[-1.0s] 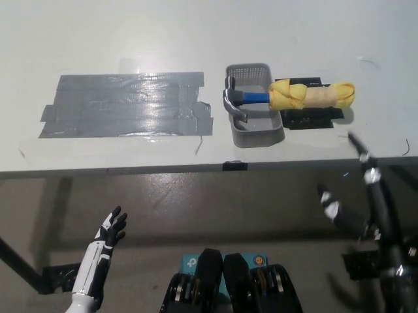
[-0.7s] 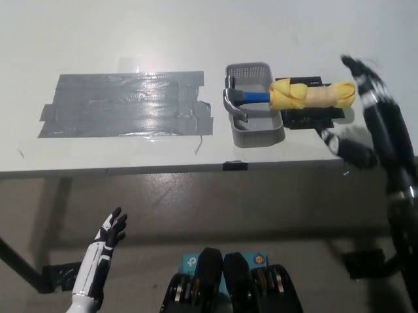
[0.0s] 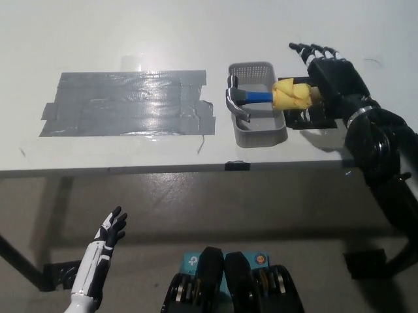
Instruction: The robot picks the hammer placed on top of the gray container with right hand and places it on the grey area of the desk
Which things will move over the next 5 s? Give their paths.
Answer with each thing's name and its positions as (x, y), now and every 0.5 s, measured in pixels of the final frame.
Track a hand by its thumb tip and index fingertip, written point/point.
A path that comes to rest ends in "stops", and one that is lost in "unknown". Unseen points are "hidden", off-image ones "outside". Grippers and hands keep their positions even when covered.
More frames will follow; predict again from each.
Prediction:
hammer with yellow-wrapped handle: (290, 97) (290, 97) (290, 97) (292, 96) (294, 93) (278, 75) (234, 45) (162, 66) (147, 98) (165, 119) (170, 130)
left robot hand: (114, 229)/(119, 207) (117, 229)/(123, 207) (120, 229)/(125, 205) (120, 228)/(125, 204) (120, 228)/(125, 205) (121, 227)/(125, 203) (122, 225)/(127, 200) (127, 223)/(132, 197) (133, 220)/(136, 193) (140, 218)/(141, 188) (140, 216)/(144, 186)
right robot hand: (293, 120)/(290, 45) (291, 123)/(289, 55) (287, 119)/(277, 61) (295, 114)/(290, 75) (297, 111)/(294, 76) (284, 96)/(274, 48) (246, 66)/(231, 11) (179, 84)/(164, 41) (165, 114)/(153, 81) (174, 131)/(162, 83) (159, 136)/(157, 86)

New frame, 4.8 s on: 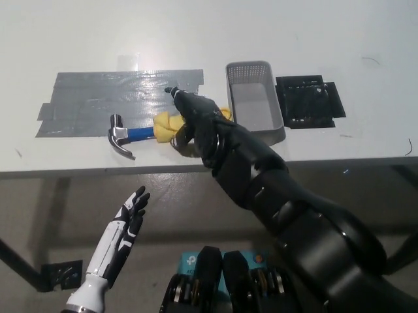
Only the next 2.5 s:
left robot hand: (140, 217)/(144, 187) (140, 215)/(145, 185) (142, 215)/(146, 186) (140, 211)/(143, 185) (136, 210)/(139, 185) (127, 217)/(132, 194)
right robot hand: (174, 141)/(165, 90) (137, 130)/(146, 80) (131, 28)/(163, 0) (229, 112)/(266, 63) (305, 193)/(346, 127) (298, 243)/(338, 177)

